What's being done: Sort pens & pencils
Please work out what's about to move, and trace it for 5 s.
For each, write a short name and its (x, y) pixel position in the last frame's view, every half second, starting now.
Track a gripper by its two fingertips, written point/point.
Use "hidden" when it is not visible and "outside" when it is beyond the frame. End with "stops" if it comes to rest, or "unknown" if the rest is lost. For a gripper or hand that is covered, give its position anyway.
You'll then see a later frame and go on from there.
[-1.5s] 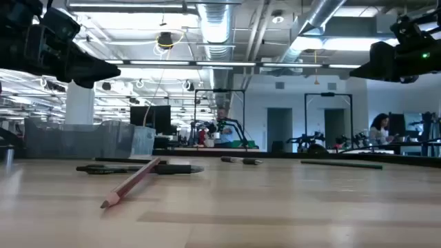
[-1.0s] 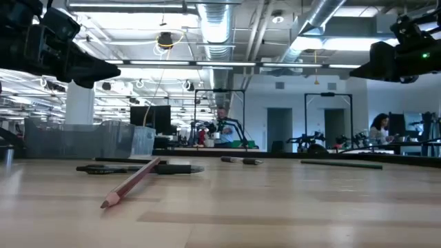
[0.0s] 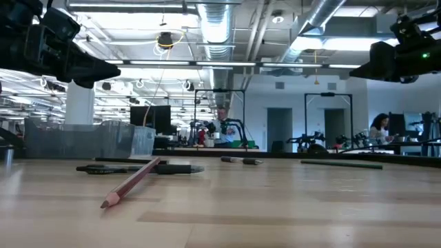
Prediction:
robot's left gripper: (120, 73)/(117, 71) (120, 73)/(117, 71) (120, 73)/(117, 71) (120, 73)/(117, 71) (120, 73)/(117, 71) (120, 73)/(117, 71) (120, 73)/(117, 71) (120, 73)/(117, 71) (119, 72)/(112, 68) (117, 73)/(106, 68) (121, 75)/(111, 68)

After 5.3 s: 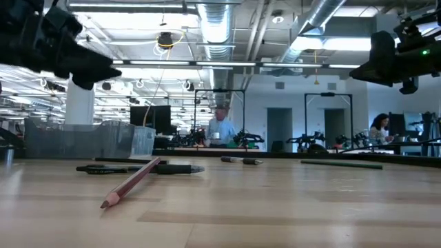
robot's left gripper: (122, 70)/(113, 60) (132, 70)/(119, 64) (140, 102)/(127, 101) (138, 141)/(123, 141) (135, 165)/(118, 165) (137, 165)/(122, 166) (135, 166)/(119, 168) (131, 166)/(123, 168) (131, 167)/(128, 167) (133, 167)/(133, 167) (134, 167)/(134, 167)

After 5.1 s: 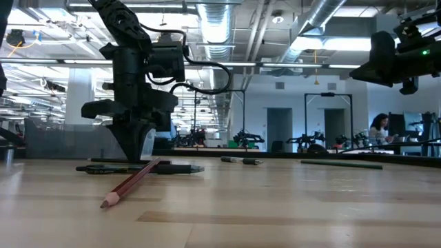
black pencil: (130, 161) (153, 141) (159, 105) (142, 94) (131, 116) (119, 121) (119, 123) (119, 126) (119, 141) hidden hidden
robot's left gripper: (135, 166)/(135, 166) (156, 143)/(155, 143) (168, 95)/(168, 95) (148, 88)/(148, 88) (136, 114)/(136, 114) (122, 122)/(122, 123) (126, 124)/(126, 124) (124, 124)/(124, 125) (119, 143)/(119, 143) stops

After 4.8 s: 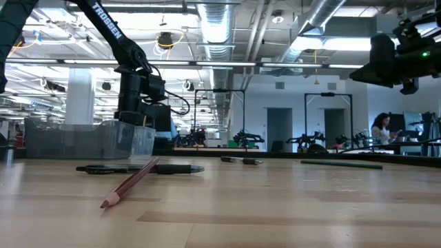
robot's left gripper: (124, 145)/(124, 145) (128, 122)/(128, 123) (162, 57)/(162, 55) (153, 47)/(136, 43) (149, 89)/(131, 83) (158, 108)/(140, 102) (164, 107)/(142, 109) (177, 86)/(155, 84) (170, 86)/(168, 71) (167, 86)/(171, 69) (159, 88)/(189, 63)

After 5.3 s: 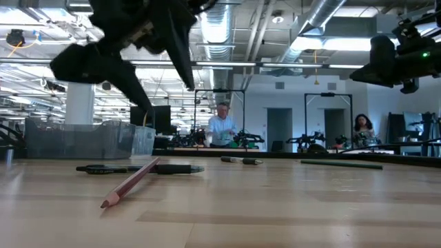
red pencil: (130, 183) (130, 183) (130, 183) (130, 183) (130, 183) (130, 183) (130, 183) (103, 181) (80, 179) (112, 121) (107, 77)
robot's left gripper: (154, 113)/(191, 90) (154, 135)/(199, 117) (131, 135)/(174, 126) (119, 160)/(163, 155) (98, 187)/(145, 188) (108, 187)/(151, 189) (107, 188)/(151, 189) (114, 188)/(132, 189) (124, 187)/(127, 188) (141, 122)/(142, 122) (120, 81)/(121, 82)

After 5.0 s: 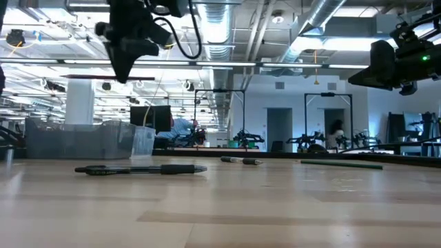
red pencil: (107, 77) (124, 83) (132, 95) (125, 105) (121, 112) (120, 123) (121, 135) hidden hidden hidden hidden
robot's left gripper: (120, 81)/(121, 82) (131, 88)/(131, 88) (139, 96)/(139, 96) (129, 109)/(129, 110) (126, 115)/(126, 115) (125, 127)/(125, 127) (125, 137)/(125, 137) (122, 149)/(122, 149) (123, 148)/(123, 149) (119, 147)/(119, 148) (132, 110)/(133, 111)

